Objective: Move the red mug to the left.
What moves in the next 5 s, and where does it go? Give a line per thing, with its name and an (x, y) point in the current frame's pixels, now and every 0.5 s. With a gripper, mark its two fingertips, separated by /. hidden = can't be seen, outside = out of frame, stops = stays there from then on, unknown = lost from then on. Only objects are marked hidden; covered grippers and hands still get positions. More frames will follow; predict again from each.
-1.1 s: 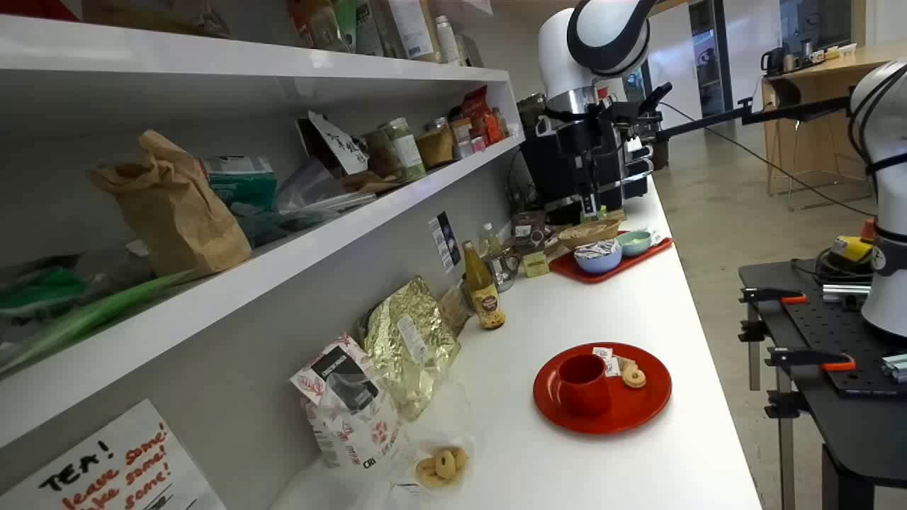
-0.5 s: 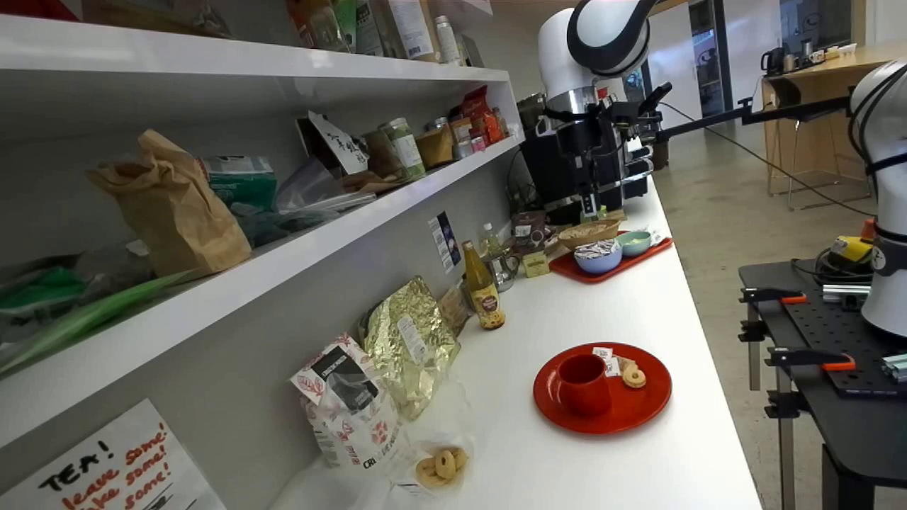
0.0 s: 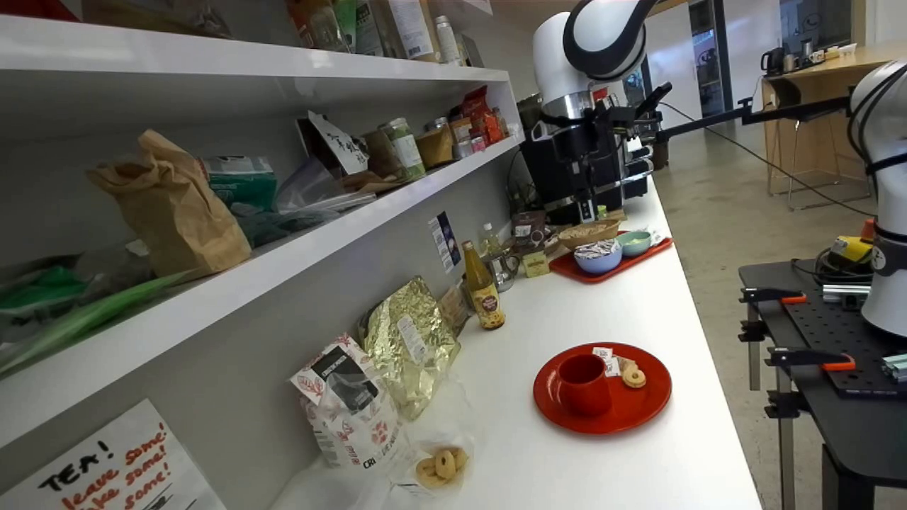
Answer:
gripper: (592, 216)/(588, 222) (579, 247)/(569, 262) (583, 283)/(570, 307) (580, 308)/(567, 334) (581, 320)/(568, 347) (589, 330)/(578, 359) (593, 336)/(583, 366) (599, 351)/(594, 369) (596, 357)/(596, 360) (587, 353)/(586, 355) (574, 359)/(573, 361)

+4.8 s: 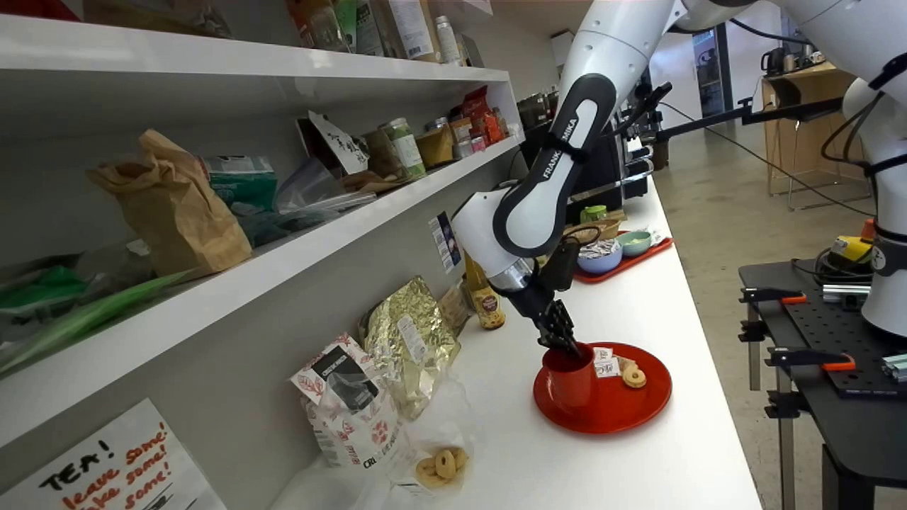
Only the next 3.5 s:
red mug: (570, 375) (561, 404) (558, 438) (562, 466) stops
gripper: (578, 354)/(577, 356) (568, 370)/(568, 373) (558, 410)/(558, 414) (564, 438)/(564, 442) (562, 432)/(562, 436) (559, 427)/(559, 431) (563, 424)/(563, 434) (563, 416)/(564, 441)

